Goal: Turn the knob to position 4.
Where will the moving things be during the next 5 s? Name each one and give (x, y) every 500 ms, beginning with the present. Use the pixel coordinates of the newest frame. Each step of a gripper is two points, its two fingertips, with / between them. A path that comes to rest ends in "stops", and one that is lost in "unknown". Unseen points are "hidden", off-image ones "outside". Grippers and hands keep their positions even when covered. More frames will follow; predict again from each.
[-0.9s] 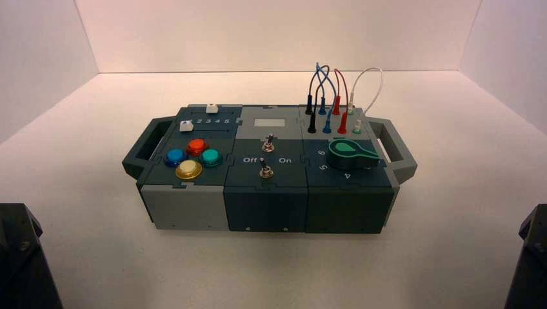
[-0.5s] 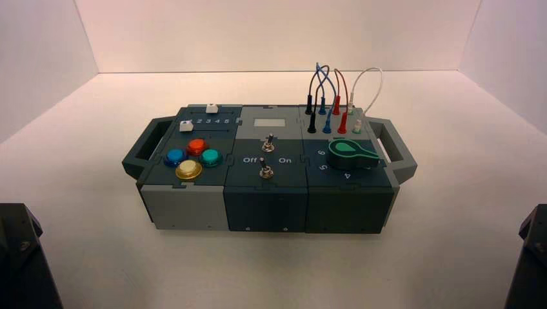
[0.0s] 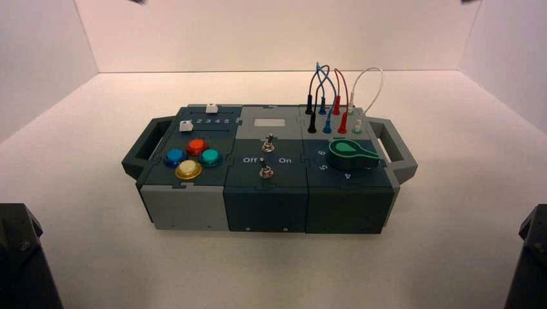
left gripper: (139, 3)/(143, 2) (181, 45)/(186, 42) (204, 76)/(210, 73) (218, 96)/(224, 93) stops
right gripper: (462, 2)/(466, 3) (432, 64)/(437, 66) (411, 108)/(417, 110) (393, 142)/(398, 143) (383, 160)/(388, 161) (374, 154)/(379, 154) (373, 159)/(378, 160) (372, 164)/(377, 165) (370, 169)/(375, 170) (369, 171)/(374, 172) (368, 173)/(373, 174)

